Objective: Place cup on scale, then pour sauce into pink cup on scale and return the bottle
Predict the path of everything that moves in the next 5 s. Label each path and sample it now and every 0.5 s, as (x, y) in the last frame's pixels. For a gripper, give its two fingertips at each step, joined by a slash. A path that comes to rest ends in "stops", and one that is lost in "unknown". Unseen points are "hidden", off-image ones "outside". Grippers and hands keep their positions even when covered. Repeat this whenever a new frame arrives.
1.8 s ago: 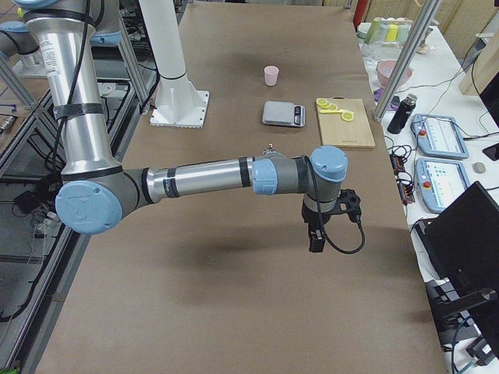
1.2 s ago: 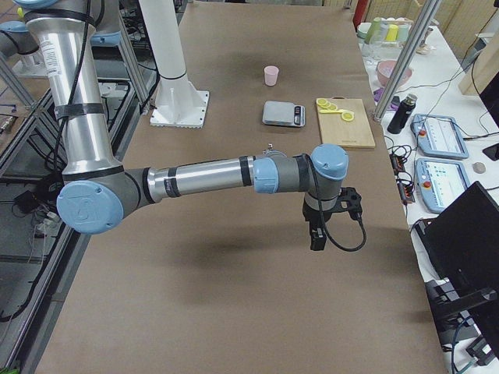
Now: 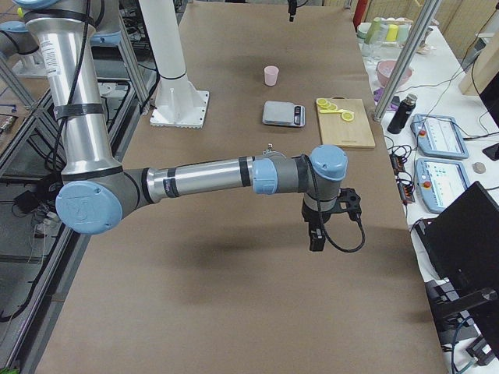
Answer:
robot's left gripper: (289, 14)/(290, 22) (284, 26)/(286, 33) (277, 37)/(279, 45) (271, 47)/(273, 56) (269, 54)/(271, 62) (270, 57)/(272, 64) (272, 59)/(273, 66) (273, 62)/(275, 67) (274, 63)/(275, 69) (273, 65)/(274, 70) (271, 67)/(272, 72)
robot's right gripper: (308, 223)/(313, 249) (303, 226)/(307, 252) (295, 220)/(300, 246) (282, 203)/(288, 227) (269, 204)/(281, 225) (263, 201)/(278, 219) (262, 191)/(278, 206) (258, 185)/(276, 198) (254, 181)/(273, 192) (256, 173)/(275, 183) (255, 173)/(274, 182)

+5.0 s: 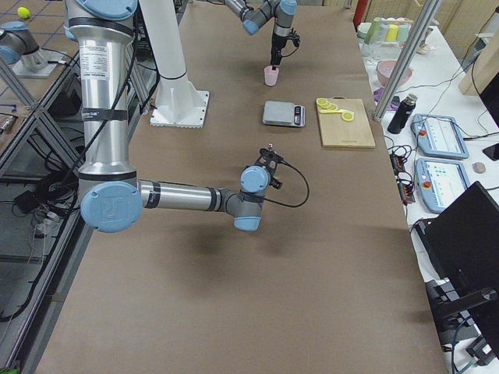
pink cup: (271, 76) (272, 76) (272, 76) (273, 76) (277, 76) (280, 77) (285, 83) (289, 89) (292, 95) (289, 98) (286, 102)
clear glass sauce bottle: (269, 164) (268, 164) (268, 163) (267, 163) (267, 161) (268, 160) (272, 154) (275, 148) (279, 142) (282, 133) (285, 123)
robot's left gripper: (271, 67)/(272, 72) (270, 69)/(271, 73) (271, 71)/(271, 71) (270, 69)/(271, 69) (273, 67)/(273, 68) (278, 72)/(278, 72) (284, 77)/(284, 78) (289, 85)/(290, 85) (286, 91)/(287, 91) (282, 94)/(283, 95) (282, 96)/(282, 96)
robot's right gripper: (255, 173)/(274, 182) (252, 172)/(271, 181) (251, 169)/(270, 177) (253, 165)/(271, 174) (255, 163)/(274, 171) (258, 163)/(272, 168) (259, 160)/(272, 166) (264, 151)/(277, 156) (278, 141)/(291, 147) (283, 130)/(295, 136) (281, 121)/(293, 127)

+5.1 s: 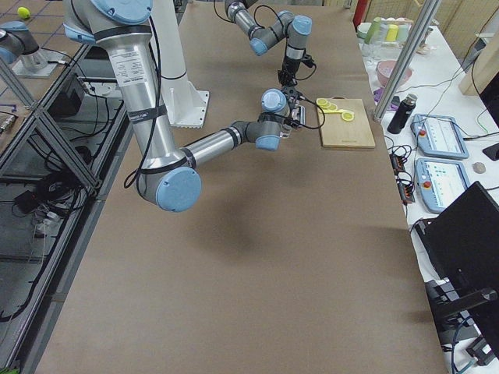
robot's left gripper: (282, 96)/(282, 96) (279, 90)/(286, 97) (277, 74)/(285, 81) (278, 62)/(285, 69) (279, 50)/(284, 58) (280, 39)/(284, 46) (281, 27)/(282, 34) (283, 15)/(283, 23) (286, 4)/(284, 12) (287, 0)/(285, 8) (283, 0)/(281, 8)

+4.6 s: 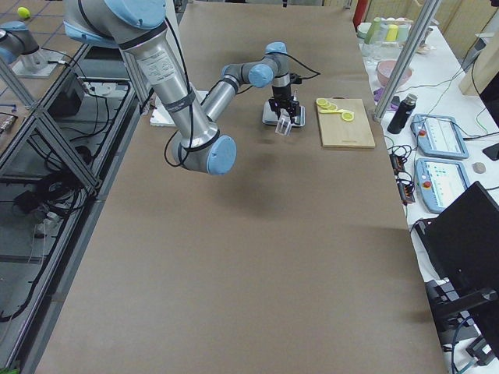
clear glass sauce bottle: (286, 119) (285, 118) (284, 117) (283, 117) (282, 117) (281, 117) (280, 117) stops
robot's left gripper: (286, 1)/(284, 8) (283, 0)/(281, 8) (283, 1)/(280, 7) (279, 0)/(277, 6) (276, 0)/(274, 6) stops
robot's right gripper: (281, 121)/(292, 124) (281, 120)/(292, 122) (280, 119)/(292, 120) (279, 118)/(290, 119) (278, 120)/(289, 120) (277, 121)/(289, 121) (276, 122)/(288, 120) (276, 120)/(287, 117) stops

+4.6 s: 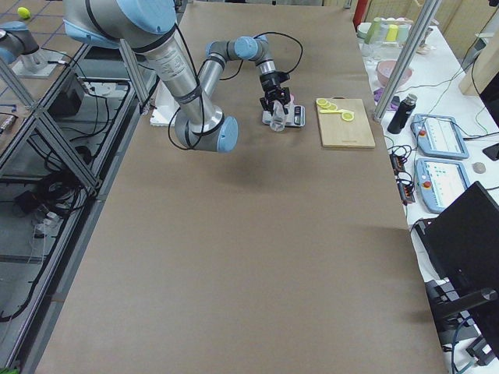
clear glass sauce bottle: (278, 115) (277, 114) (276, 113) (276, 113) (275, 112) (276, 113) (280, 116) (285, 120) (289, 126) (290, 139) (287, 152)
robot's right gripper: (275, 120)/(286, 116) (274, 119)/(285, 114) (273, 119)/(284, 113) (272, 119)/(283, 113) (272, 119)/(283, 113) (273, 118)/(283, 113) (271, 118)/(282, 115) (277, 121)/(289, 120) (285, 127)/(297, 128) (285, 138)/(298, 141) (283, 151)/(296, 155)

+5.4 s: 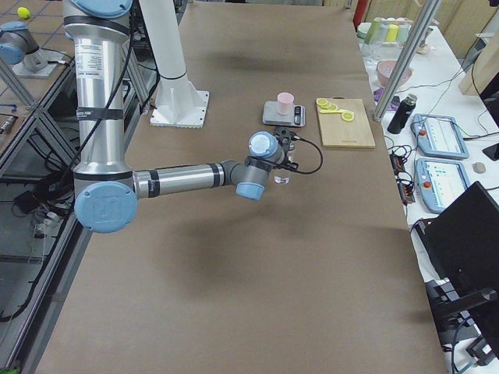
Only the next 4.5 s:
clear glass sauce bottle: (284, 164) (278, 169) (277, 176) (276, 183) (276, 189) (276, 191) stops
robot's right gripper: (278, 164)/(292, 169) (270, 170)/(285, 176) (268, 178)/(282, 184) (266, 185)/(280, 192) (266, 192)/(280, 199) (268, 192)/(282, 198) (267, 192)/(282, 199) (266, 192)/(282, 200) (259, 196)/(279, 206) (250, 206)/(269, 218)

